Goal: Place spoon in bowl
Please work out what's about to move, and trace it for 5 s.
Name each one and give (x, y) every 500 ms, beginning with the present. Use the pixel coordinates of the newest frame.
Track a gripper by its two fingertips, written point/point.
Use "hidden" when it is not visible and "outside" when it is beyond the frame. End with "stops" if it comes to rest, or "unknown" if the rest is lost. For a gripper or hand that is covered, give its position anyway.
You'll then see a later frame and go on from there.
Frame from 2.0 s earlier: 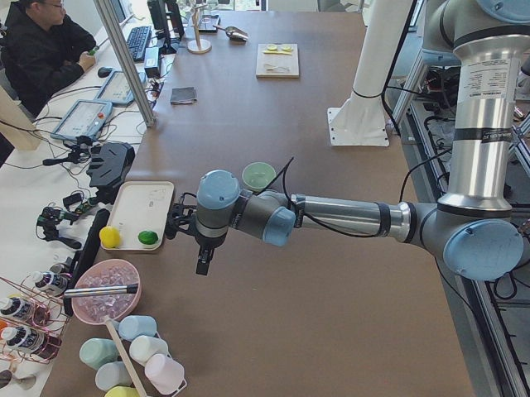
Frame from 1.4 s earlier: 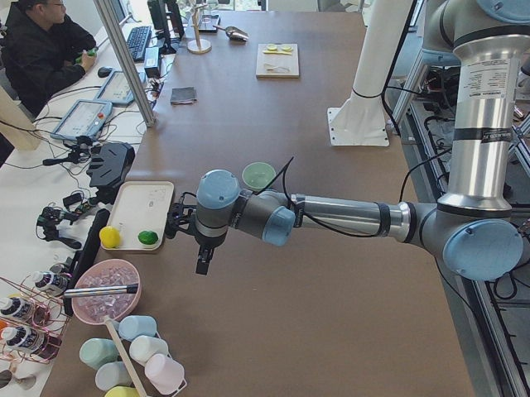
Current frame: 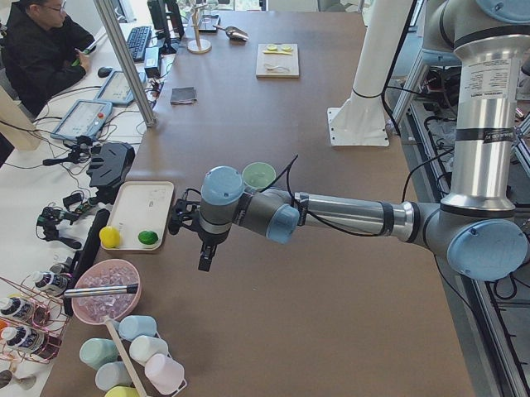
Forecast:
light green bowl: (258, 176) hidden hidden hidden (258, 176) hidden hidden hidden (248, 114) (255, 116) (258, 117)
robot's left gripper: (205, 266)/(213, 238) (207, 224)/(220, 201) (240, 194)/(246, 173) (257, 189)/(262, 170) (259, 193)/(263, 174) (260, 188)/(261, 183) (259, 176)/(259, 175) (248, 142)/(248, 142) (249, 125)/(249, 125) (258, 124)/(258, 123) (258, 127)/(259, 121)

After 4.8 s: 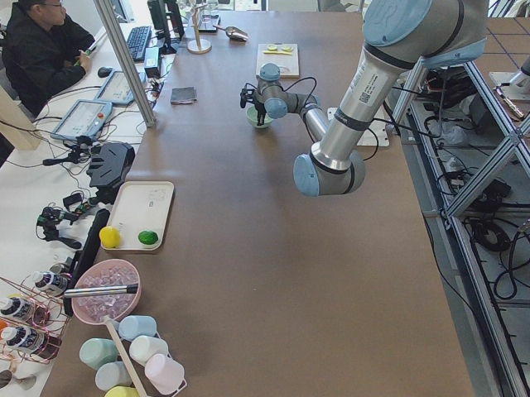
white spoon: (276, 67) (276, 67) (276, 67) (276, 67) (276, 67) (276, 67) (274, 65) (272, 63) (270, 61) (265, 72) (260, 84)
robot's left gripper: (259, 126)/(259, 125) (253, 125)/(255, 113) (235, 131)/(239, 114) (220, 136)/(226, 120) (215, 142)/(221, 126) (214, 143)/(221, 126) (214, 143)/(221, 126) (214, 143)/(221, 127) (213, 143)/(219, 127) (196, 162)/(206, 145) (188, 173)/(198, 156)
robot's right gripper: (257, 6)/(256, 2) (256, 10)/(256, 6) (264, 27)/(264, 22) (271, 51)/(273, 45) (277, 64)/(279, 56) (278, 72)/(279, 64) (279, 73)/(280, 68) (279, 71)/(280, 69) (274, 66)/(274, 64) (261, 70)/(262, 69) (261, 95)/(261, 93)

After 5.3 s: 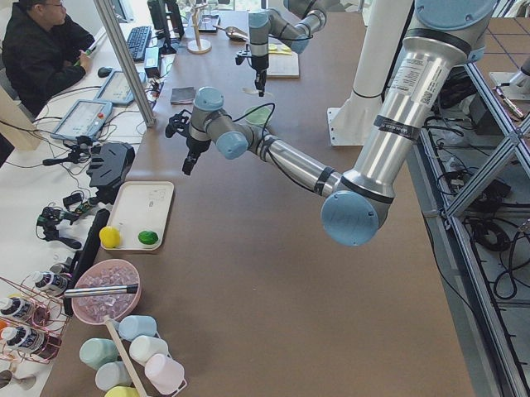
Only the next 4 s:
white spoon: (257, 92) (261, 103) (264, 113) stops
robot's left gripper: (185, 176)/(195, 159) (184, 177)/(193, 159) (183, 175)/(193, 158) (182, 172)/(192, 154) (181, 168)/(191, 151) (185, 181)/(194, 164) (195, 210)/(204, 190) (193, 241)/(204, 217) (194, 260)/(204, 234)
robot's right gripper: (267, 110)/(267, 108) (271, 117)/(272, 115) (266, 115)/(267, 113) (262, 115)/(265, 106) (239, 81)/(241, 73) (234, 33)/(235, 27) (248, 18)/(249, 12) (257, 15)/(257, 9) (257, 14)/(258, 9)

